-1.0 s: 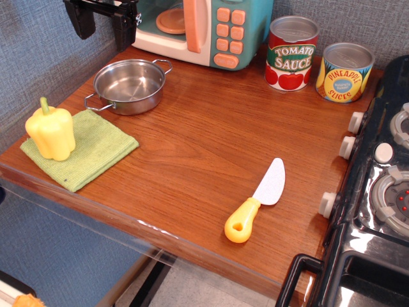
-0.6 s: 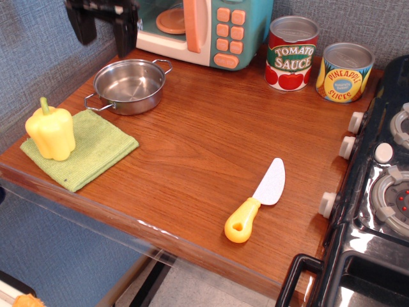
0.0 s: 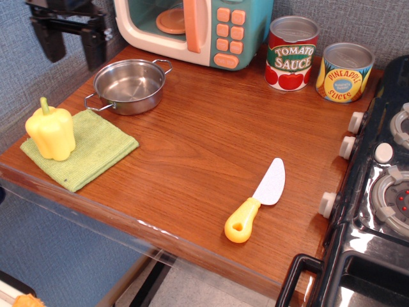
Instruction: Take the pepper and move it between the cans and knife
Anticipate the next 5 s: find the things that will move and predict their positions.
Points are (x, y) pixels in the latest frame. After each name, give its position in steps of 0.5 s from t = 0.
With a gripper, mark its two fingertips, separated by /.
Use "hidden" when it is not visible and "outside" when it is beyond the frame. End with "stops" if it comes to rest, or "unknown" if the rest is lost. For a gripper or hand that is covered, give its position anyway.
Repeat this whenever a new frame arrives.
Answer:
yellow toy bell pepper: (52, 132) (52, 132) (52, 132) (55, 131) (66, 126) (166, 102) (238, 95) (295, 92) (291, 104) (287, 106) (285, 107)
black robot gripper: (56, 59)/(95, 68) (35, 91)/(73, 103) (29, 106)/(66, 120) (41, 110)/(58, 117) (54, 104)/(68, 109) (156, 78)/(167, 82) (231, 74)/(242, 77) (290, 73)/(302, 75) (288, 84)/(300, 88) (283, 87)/(295, 91) (273, 76)/(306, 86)

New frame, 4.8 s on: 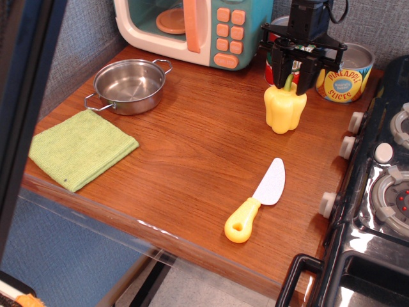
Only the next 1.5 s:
black robot gripper: (279, 88)/(300, 95) (260, 63)/(306, 75) (226, 52)/(272, 68) (199, 68)/(243, 85)

